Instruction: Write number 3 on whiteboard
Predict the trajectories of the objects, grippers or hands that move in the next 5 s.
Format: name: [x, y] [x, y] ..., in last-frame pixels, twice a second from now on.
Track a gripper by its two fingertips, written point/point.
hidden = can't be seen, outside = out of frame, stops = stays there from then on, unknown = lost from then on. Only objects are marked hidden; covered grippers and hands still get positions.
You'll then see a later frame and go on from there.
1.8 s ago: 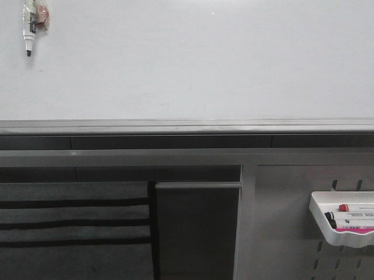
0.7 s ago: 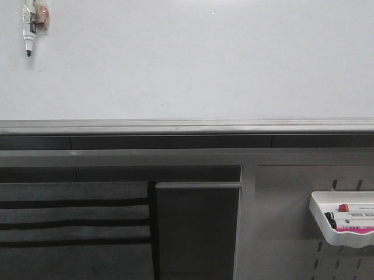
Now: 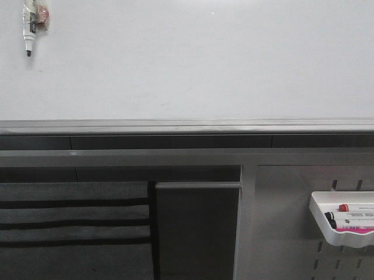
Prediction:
black marker with taped red magnet: [32, 16] [32, 16] [32, 16] [32, 16] [32, 16] [32, 16] [33, 16] [35, 15] [29, 17] [75, 23] [118, 26]
left gripper: outside outside outside outside outside [22, 11]/[1, 9] [43, 34]/[8, 33] [38, 36]/[20, 32] [23, 42]/[15, 36] [53, 55]/[56, 43] [87, 61]/[96, 46]
right gripper: outside outside outside outside outside outside outside outside outside [323, 22]/[321, 5] [294, 22]/[290, 5]

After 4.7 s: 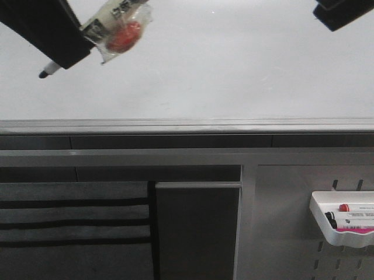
black marker with taped red magnet: [109, 26] [125, 26] [140, 26] [167, 25] [237, 18] [307, 11] [273, 5] [242, 4] [225, 26] [208, 47] [183, 54]
left gripper: [79, 60]/[88, 45] [92, 62]/[102, 46] [105, 63]/[116, 47] [116, 64]/[127, 48] outside outside outside outside outside outside outside
right gripper: [323, 22]/[321, 5] [275, 22]/[269, 6] [228, 21]/[216, 6] [203, 20]/[188, 6] [273, 12]/[260, 3] [344, 5]/[332, 0] outside outside outside outside [201, 50]/[188, 44]

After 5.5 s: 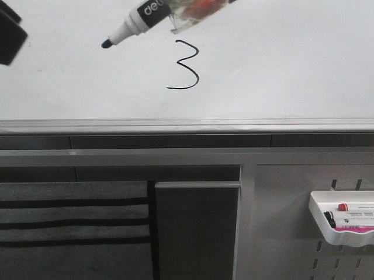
black marker with taped red magnet: [178, 5] [184, 3] [169, 4] [154, 6] [139, 7] [80, 17] [20, 27] [20, 29] [24, 39] stops
left gripper: [18, 51]/[16, 20] [159, 63]/[151, 29] [147, 58]/[140, 26] [136, 53]/[129, 24] [124, 48]/[119, 21] [70, 54]/[67, 29] [16, 61]/[16, 37] [18, 62]/[16, 38] [20, 42]/[5, 12] outside outside

